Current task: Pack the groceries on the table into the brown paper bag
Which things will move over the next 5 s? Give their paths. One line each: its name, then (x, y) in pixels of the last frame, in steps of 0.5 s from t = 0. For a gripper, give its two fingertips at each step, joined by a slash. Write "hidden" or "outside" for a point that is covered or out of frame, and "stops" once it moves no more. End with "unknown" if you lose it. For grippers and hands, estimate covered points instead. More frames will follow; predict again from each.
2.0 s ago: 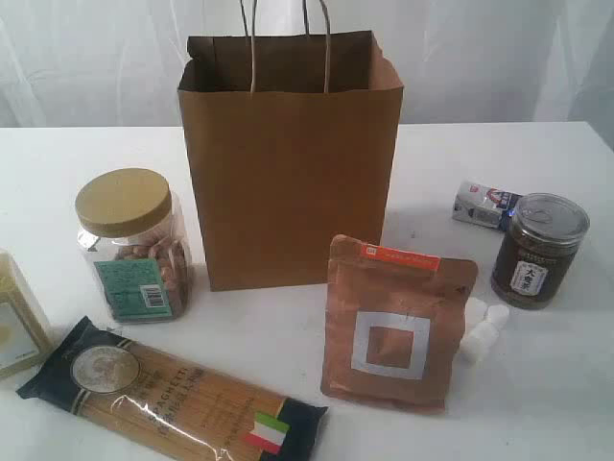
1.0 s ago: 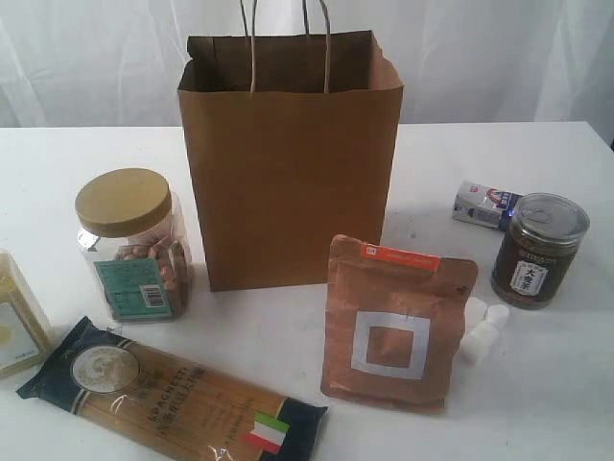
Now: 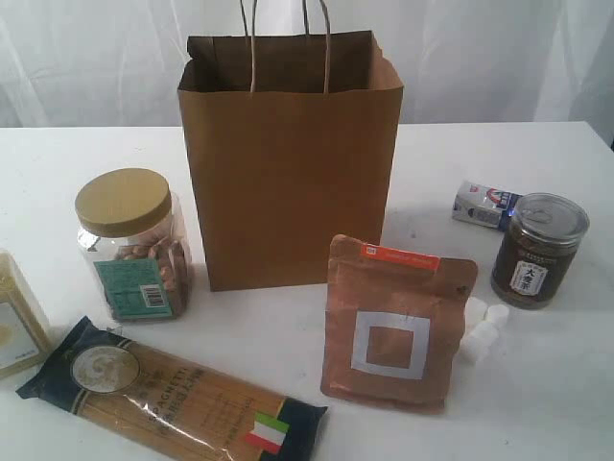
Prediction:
yellow grain bottle: (17, 316) (17, 316) (17, 316) (17, 316) (17, 316) (17, 316) (18, 314) (18, 277) (9, 227) (10, 169) (41, 58)
robot's left gripper: outside outside outside outside outside outside outside outside/(2, 279) outside outside outside/(31, 9)

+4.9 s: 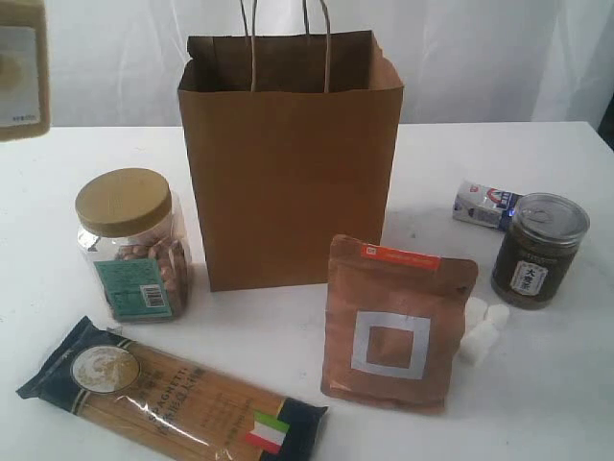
yellow grain bottle: (18, 69) (132, 13) (266, 28) (268, 37) (225, 40) (249, 55) (257, 60) (257, 60) (257, 60) (252, 59) (247, 57)
brown paper bag: (290, 160) (290, 160) (290, 160) (290, 160) (279, 161) stops
robot's left gripper: outside outside outside outside outside (240, 16)/(249, 37) (245, 31)/(255, 49) (245, 31)/(255, 49) (246, 30)/(255, 48) (235, 36)/(243, 47) (232, 36)/(239, 47)

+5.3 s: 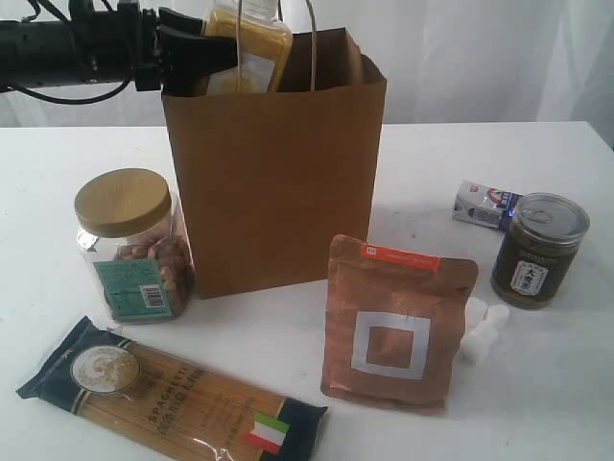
robot's left gripper: (232, 36)/(239, 48) (232, 37)/(239, 49) (232, 42)/(240, 51) (231, 32)/(239, 38) outside (78, 14)/(79, 15) (42, 172)/(43, 174) (41, 168)/(76, 181) (62, 220)/(85, 244) (71, 245)/(92, 261) (80, 238)/(91, 256)

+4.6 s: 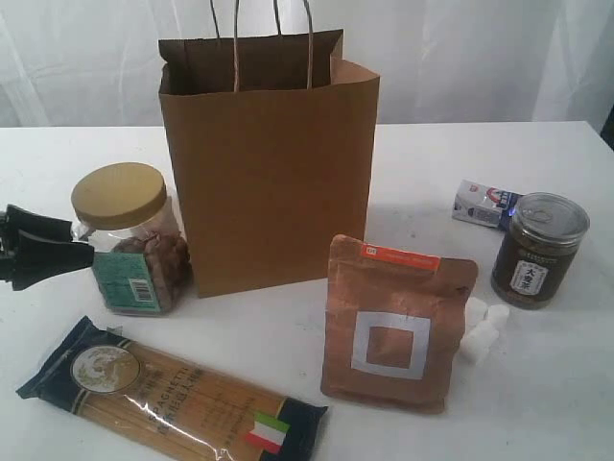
brown pouch with white square: (395, 325) (395, 325) (395, 325) (395, 325) (395, 325) (395, 325) (339, 312) (335, 316) stops
robot's left gripper: (71, 239)/(92, 256) (81, 242)/(91, 262) (81, 252)/(89, 275) (78, 230)/(92, 245) (77, 225)/(93, 239) (77, 225)/(93, 239) (76, 230)/(93, 245) (77, 235)/(92, 252) (77, 236)/(92, 253) (76, 231)/(93, 246) (76, 231)/(93, 246)
robot's right gripper: outside outside outside outside outside (314, 250)/(314, 250) (179, 295)/(180, 295) (174, 258)/(174, 258) (271, 354)/(271, 354) (241, 419)/(241, 376) (281, 396)/(277, 349)

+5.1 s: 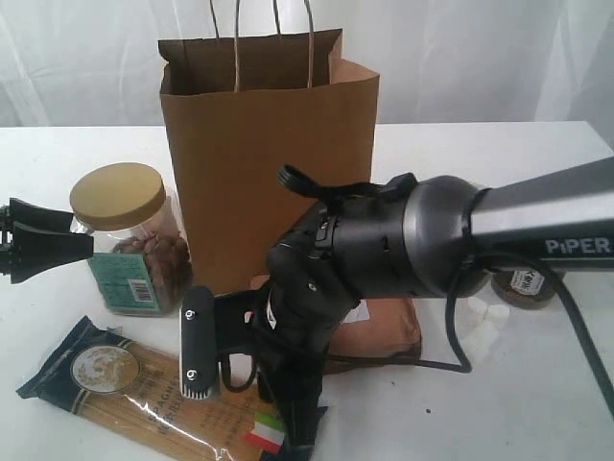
nut jar with gold lid: (130, 238) (138, 228) stops
robot's left gripper: (76, 231)/(93, 246) (82, 238)/(83, 239) (79, 283)/(79, 284) (18, 232)/(19, 232) outside outside outside outside outside stops
robot's right gripper: (278, 394)/(274, 348) (271, 386)/(269, 340) (291, 386)/(296, 342) (344, 305)/(378, 274) outside (583, 298)/outside (564, 319)/outside (602, 177)/outside outside outside (537, 298)/(610, 248)

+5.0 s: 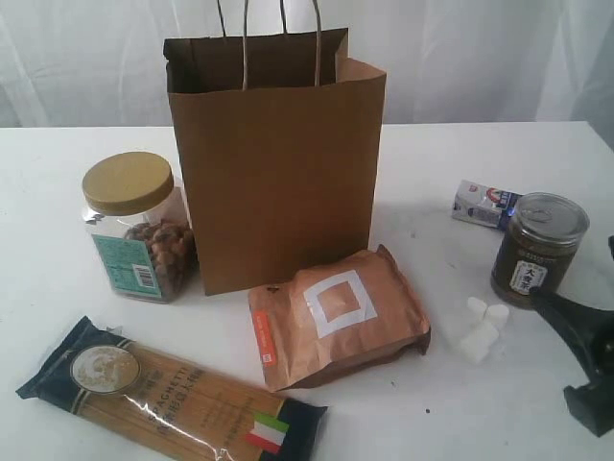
robot's right gripper: (537, 298)/(610, 248) (519, 332)/(590, 302) (552, 290)/outside (549, 298)/outside (521, 286)/outside (504, 267)/(600, 253) (486, 255)/(575, 242) (497, 239)/(570, 230) (494, 239)/(565, 229) (488, 237)/(557, 226) (488, 237)/(556, 227)

